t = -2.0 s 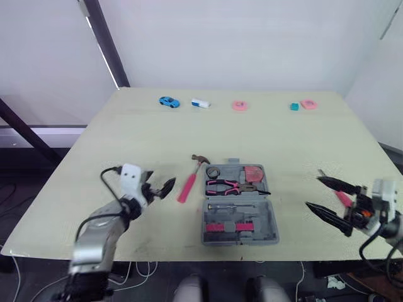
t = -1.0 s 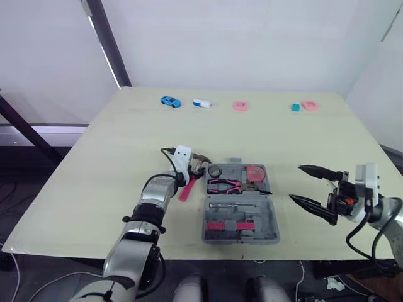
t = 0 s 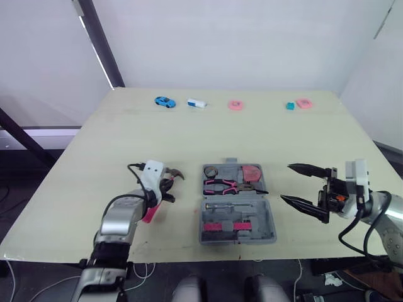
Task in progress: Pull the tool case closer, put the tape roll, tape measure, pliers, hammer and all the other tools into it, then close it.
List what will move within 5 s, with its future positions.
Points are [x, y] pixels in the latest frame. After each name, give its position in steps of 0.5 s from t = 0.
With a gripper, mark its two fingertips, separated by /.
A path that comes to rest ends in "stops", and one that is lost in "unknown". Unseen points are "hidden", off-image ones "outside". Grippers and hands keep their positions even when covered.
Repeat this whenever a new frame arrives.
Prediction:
pink-handled hammer: [161, 193] [151, 214] [156, 216] [156, 216] [156, 215] [155, 208] [198, 193] [232, 199] [238, 208] stops
left gripper: [168, 180]/[173, 181] [157, 197]/[162, 197] [158, 198]/[167, 198] [153, 196]/[172, 197] [162, 194]/[167, 194] [171, 189]/[175, 191] [220, 185]/[221, 188] [255, 199]/[255, 203] [262, 211]/[260, 215] [262, 216]/[260, 219] [263, 215]/[261, 218]
right gripper: [287, 166]/[280, 196] [277, 173]/[275, 206] [274, 174]/[273, 207] [275, 174]/[273, 206] [275, 173]/[273, 205] [275, 173]/[272, 205] [282, 176]/[279, 208] [293, 181]/[287, 212] [309, 186]/[305, 216] [318, 188]/[314, 219] [315, 186]/[310, 218]

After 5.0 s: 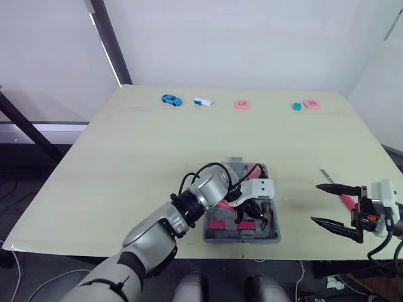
left gripper: [263, 215]/[261, 218] [266, 209]/[264, 220] [271, 192]/[269, 203] [244, 206]/[244, 209] [241, 204]/[241, 207] [220, 190]/[220, 192] [164, 181]/[172, 186] [118, 201]/[138, 211] [145, 185]/[160, 203] [182, 174]/[187, 204] [192, 176]/[194, 209]
right gripper: [315, 186]/[310, 218] [314, 188]/[309, 220] [314, 187]/[309, 219] [312, 186]/[307, 217] [312, 185]/[306, 215] [324, 186]/[314, 210] [353, 196]/[335, 210] [374, 206]/[353, 217] [362, 192]/[342, 202] [342, 183]/[323, 189] [337, 187]/[327, 190]

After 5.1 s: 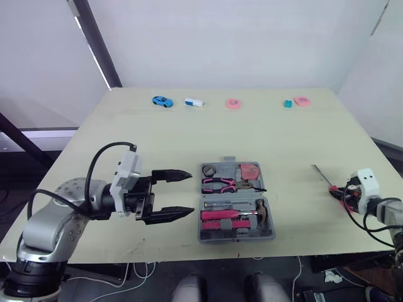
pink-handled screwdriver: [334, 190] [315, 198] [299, 206] [294, 209] [294, 209] [294, 209] [293, 208] [297, 206] [308, 200] [308, 201] [299, 205]
left gripper: [193, 176]/[195, 209] [193, 179]/[194, 214] [193, 181]/[194, 216] [193, 183]/[194, 218] [192, 183]/[194, 218] [193, 185]/[196, 220] [193, 189]/[196, 226] [192, 192]/[194, 230] [191, 192]/[192, 231] [192, 191]/[193, 229] [195, 188]/[196, 225]
right gripper: [336, 187]/[329, 190] [316, 196]/[310, 199] [301, 205]/[294, 206] [310, 200]/[291, 203] [305, 189]/[295, 208] [287, 194]/[303, 216] [282, 203]/[305, 213] [287, 204]/[304, 207] [297, 198]/[304, 205] [300, 198]/[300, 204] [298, 200]/[292, 202]

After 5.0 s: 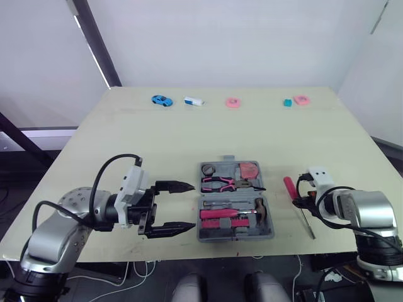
pink-handled screwdriver: [299, 205] [294, 206] [290, 206] [290, 206] [294, 205] [286, 208] [260, 217] [236, 224] [233, 230] [232, 233] [232, 234]
left gripper: [195, 188]/[196, 225] [193, 190]/[194, 227] [192, 191]/[193, 228] [192, 187]/[193, 225] [192, 185]/[193, 223] [187, 188]/[188, 225] [178, 198]/[176, 235] [174, 206]/[171, 246] [169, 211]/[166, 251] [167, 212]/[163, 252] [166, 211]/[163, 252]
right gripper: [298, 200]/[292, 202] [302, 199]/[287, 202] [305, 198]/[281, 202] [300, 198]/[280, 199] [297, 200]/[286, 202] [283, 204]/[278, 209] [255, 212]/[253, 221] [238, 221]/[238, 229] [230, 226]/[230, 234] [227, 227]/[227, 238] [222, 222]/[222, 232]

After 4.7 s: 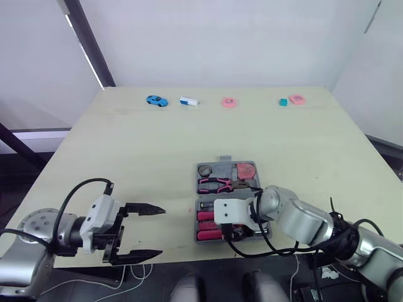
left gripper: [166, 211]/[163, 252] [166, 211]/[162, 252] [162, 205]/[162, 241] [158, 199]/[162, 231] [146, 197]/[156, 223] [129, 198]/[145, 216] [124, 197]/[142, 207] [165, 189]/[169, 192] [184, 195]/[185, 197] [194, 198]/[194, 200] [200, 197]/[200, 199]
right gripper: [228, 226]/[227, 239] [219, 220]/[219, 226] [233, 211]/[233, 215] [248, 201]/[248, 204] [281, 199]/[276, 204] [327, 204]/[313, 210] [351, 203]/[334, 211] [298, 189]/[297, 191] [275, 193]/[275, 195] [264, 194]/[264, 196] [261, 194]/[261, 196]

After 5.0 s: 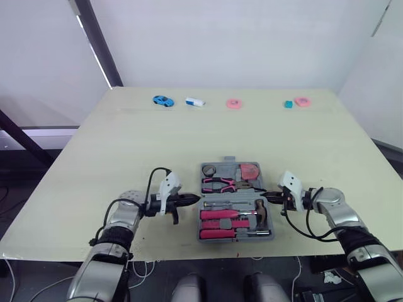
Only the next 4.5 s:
pink-handled hammer: [234, 214] [235, 217] [234, 223] [234, 225] [234, 225] [233, 223] [234, 223] [231, 224] [227, 224] hidden
pink-handled screwdriver: [234, 233] [234, 238] [234, 244] [234, 247] [234, 247] [233, 244] [233, 245] [232, 246] stops
grey tool case: [234, 203] [235, 206] [235, 211] [234, 213] [234, 213] [234, 212] [234, 212] [232, 212] [228, 212] [231, 223]
pink and black pliers: [227, 185] [228, 188] [228, 192] [227, 195] [227, 195] [227, 193] [228, 193] [225, 193] [219, 192] hidden
pink tape measure: [249, 171] [251, 174] [252, 178] [250, 180] [250, 180] [251, 179] [251, 179] [248, 177] [242, 172] hidden
black tape roll: [208, 170] [209, 172] [210, 176] [208, 178] [208, 178] [209, 176] [210, 177] [206, 176] [198, 174] hidden
left gripper: [200, 197]/[200, 199] [204, 198]/[204, 200] [205, 202]/[205, 204] [204, 206]/[204, 208] [204, 205]/[204, 207] [204, 202]/[204, 204] [206, 206]/[206, 208] [215, 230]/[215, 232] [209, 237]/[209, 240] [175, 237]/[176, 239]
right gripper: [261, 194]/[261, 196] [261, 197]/[261, 199] [262, 202]/[262, 204] [262, 204]/[262, 206] [264, 201]/[264, 203] [271, 188]/[270, 190] [257, 176]/[257, 177] [247, 176]/[247, 178] [247, 173]/[247, 173] [260, 189]/[268, 196]

